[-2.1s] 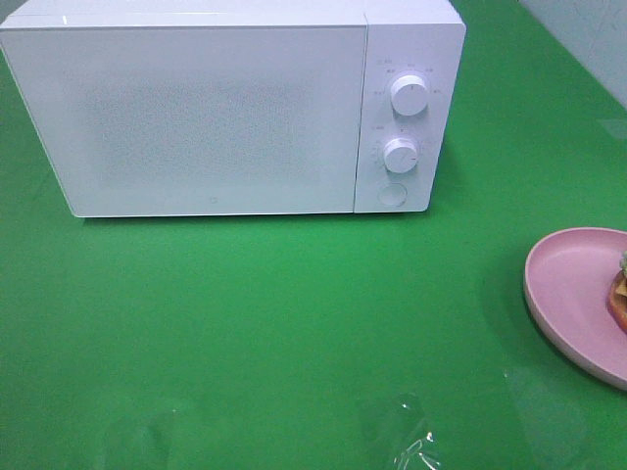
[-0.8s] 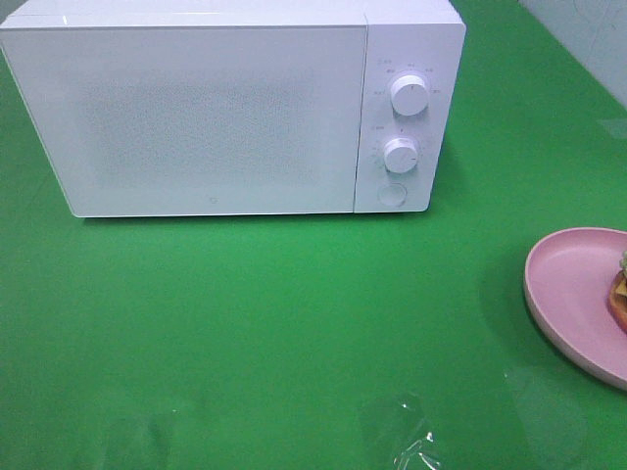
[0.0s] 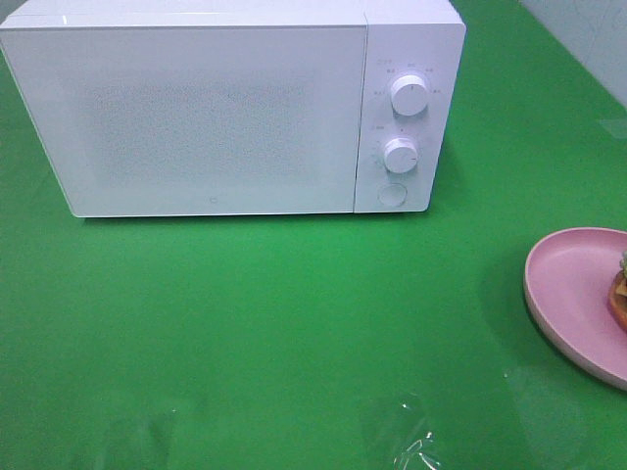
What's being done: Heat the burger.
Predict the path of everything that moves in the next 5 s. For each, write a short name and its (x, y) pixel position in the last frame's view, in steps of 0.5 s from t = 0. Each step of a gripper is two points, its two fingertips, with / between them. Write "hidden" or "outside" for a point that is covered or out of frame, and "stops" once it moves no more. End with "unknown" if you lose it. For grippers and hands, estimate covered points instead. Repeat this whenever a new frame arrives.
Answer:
black robot gripper: outside outside (596, 86)/(601, 86) (555, 101)/(560, 101) (488, 150)/(494, 150) (433, 183)/(440, 183) (399, 193)/(405, 193) (405, 197)/(410, 199) (409, 204)/(411, 208) (410, 210)/(410, 215) (405, 214)/(405, 220)

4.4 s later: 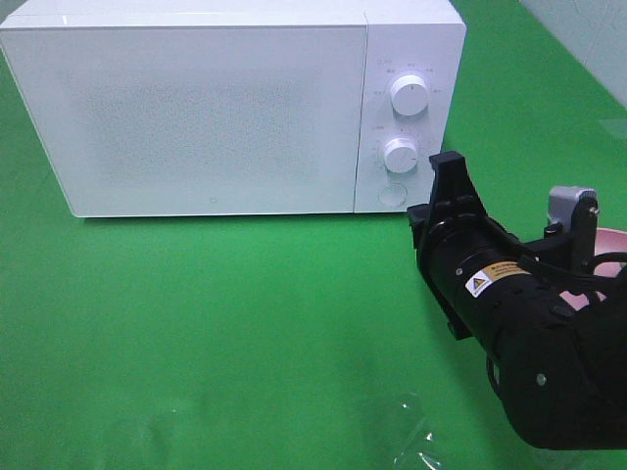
white microwave door: (196, 121) (196, 121) (196, 121) (196, 121) (196, 121) (196, 121) (196, 121) (195, 128) (161, 176) (112, 217) (96, 223)
black robot gripper: (411, 209)/(411, 214) (406, 213)/(406, 219) (401, 218)/(401, 224) (399, 207)/(399, 213) (397, 195)/(397, 201) (390, 190)/(390, 196) stops

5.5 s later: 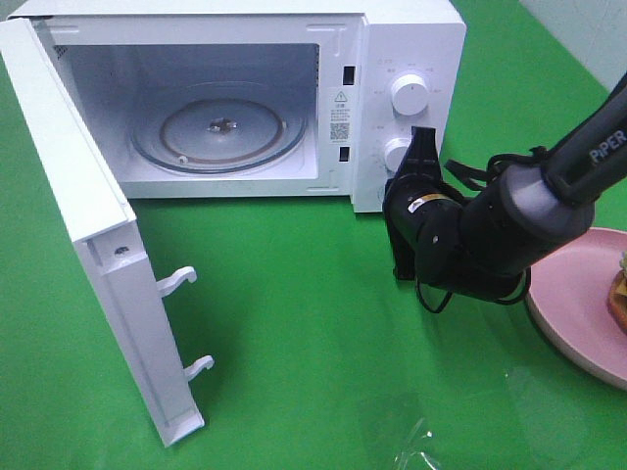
black robot gripper: (390, 184)/(390, 190) (393, 192)/(392, 198) (390, 220)/(388, 227) (394, 257)/(391, 264) (398, 293)/(395, 302) (448, 319)/(435, 328) (485, 290)/(501, 340) (494, 268)/(517, 330) (523, 248)/(539, 307) (527, 277)/(520, 326) (542, 293)/(505, 328)

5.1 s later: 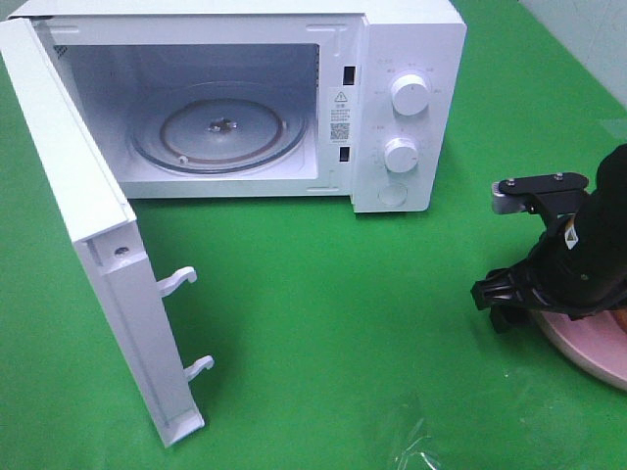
pink plate: (625, 309) (625, 309) (625, 308) (625, 306) (625, 304) (625, 298) (625, 282) hidden (625, 319) (625, 347) (617, 362)
burger: (625, 286) (625, 284) (625, 280) (625, 276) (625, 273) hidden hidden hidden hidden hidden hidden
black robot gripper: (547, 294)/(504, 326) (570, 310)/(501, 324) (571, 312)/(521, 324) (572, 313)/(541, 324) (579, 318)/(563, 329) (598, 323)/(585, 336) (619, 315)/(609, 329) (624, 327)/(614, 343) (609, 351)/(600, 368) (609, 375)/(603, 394) (621, 369)/(616, 391)

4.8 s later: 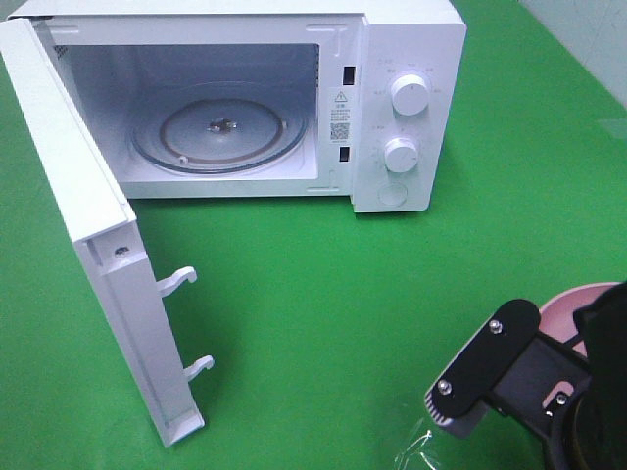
pink plate: (625, 370) (603, 349) (578, 328) (554, 296) (484, 282) (441, 276) (398, 281) (364, 270) (351, 245) (351, 240) (356, 249)
burger: hidden hidden (609, 281) (577, 242) (494, 219) (444, 206) (399, 209) (361, 202) (343, 182) (335, 181) (336, 193)
black robot gripper: (622, 382)/(617, 403) (620, 349)/(615, 373) (617, 315)/(613, 343) (594, 285)/(592, 313) (522, 269)/(522, 296) (484, 259)/(485, 286) (447, 262)/(449, 288) (415, 243)/(418, 267) (405, 212)/(407, 237) (406, 203)/(407, 227) (412, 207)/(412, 230)

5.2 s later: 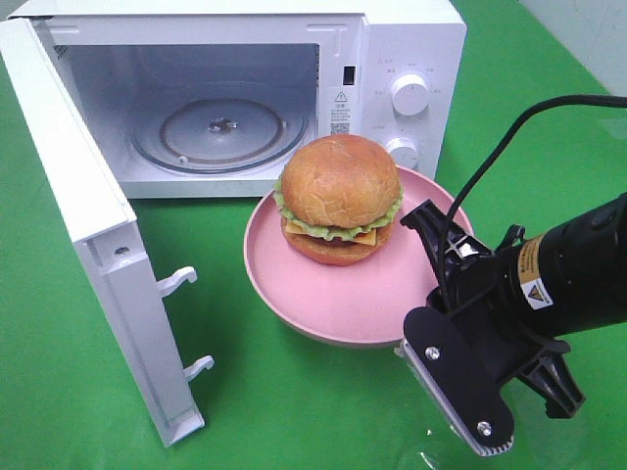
pink plate: (359, 255) (342, 263) (329, 235) (306, 227) (265, 217) (257, 197) (232, 185) (210, 172) (210, 170) (212, 152) (218, 166)
burger: (338, 200) (320, 208) (308, 181) (286, 175) (249, 166) (246, 148) (224, 138) (205, 125) (207, 127) (211, 107) (216, 125)
black robot gripper: (415, 210)/(414, 233) (403, 213)/(403, 236) (386, 179)/(386, 202) (354, 165)/(355, 186) (309, 150)/(311, 170) (301, 123)/(303, 143) (277, 116)/(280, 135) (251, 104)/(255, 122) (246, 106)/(250, 123) (246, 89)/(249, 107) (248, 103)/(251, 120)

